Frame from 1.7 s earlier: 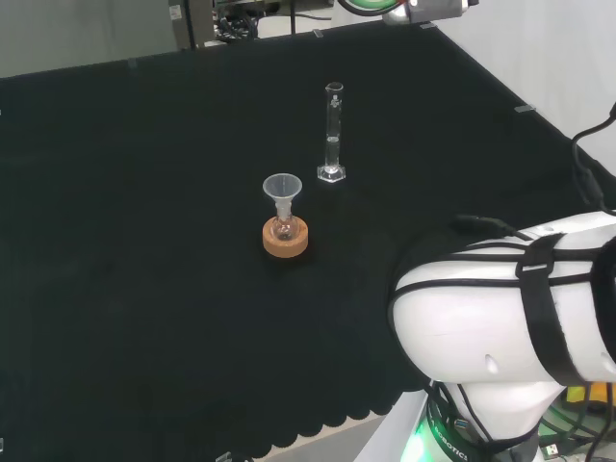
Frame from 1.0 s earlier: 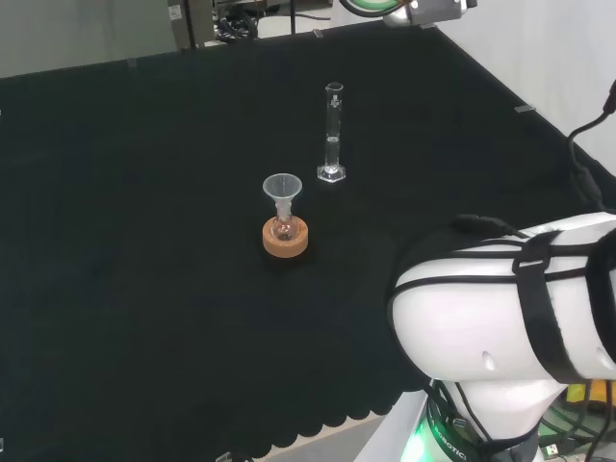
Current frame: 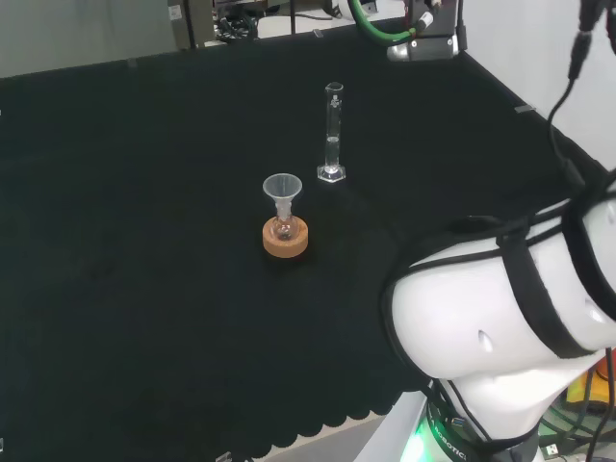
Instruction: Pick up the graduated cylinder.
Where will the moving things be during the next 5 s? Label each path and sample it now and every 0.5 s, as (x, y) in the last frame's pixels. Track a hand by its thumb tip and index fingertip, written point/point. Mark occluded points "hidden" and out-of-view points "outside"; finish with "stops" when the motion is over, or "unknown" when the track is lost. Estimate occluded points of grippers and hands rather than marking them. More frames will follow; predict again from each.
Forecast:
five-fingered robot hand: outside outside (321, 54)/(329, 28) (325, 52)/(334, 25) (331, 67)/(343, 40) (340, 77)/(347, 50) (345, 92)/(351, 64) (344, 104)/(349, 76) (340, 114)/(342, 88) (336, 125)/(336, 100) (335, 130)/(335, 105)

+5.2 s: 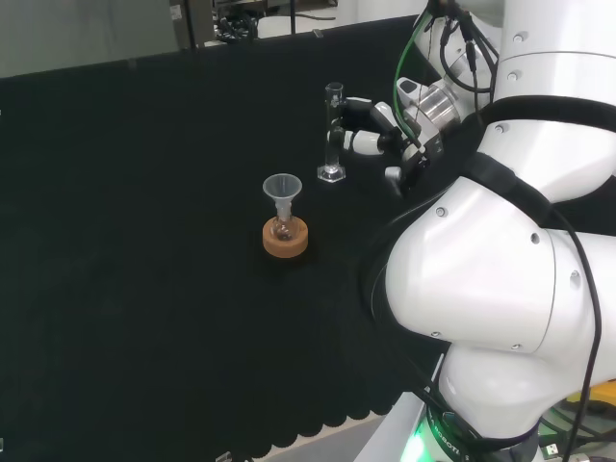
clear glass graduated cylinder: (333, 134) (333, 134) (333, 134) (333, 134) (333, 134) (333, 133) (334, 132) (336, 129) (336, 124) (341, 118) (351, 119)
five-fingered robot hand: (335, 131)/(335, 106) (334, 132)/(333, 106) (332, 133)/(328, 109) (330, 135)/(324, 112) (329, 136)/(322, 117) (328, 137)/(321, 120) (328, 137)/(322, 120) (328, 134)/(323, 119) (327, 131)/(323, 116) (332, 126)/(326, 112) (342, 128)/(336, 115)

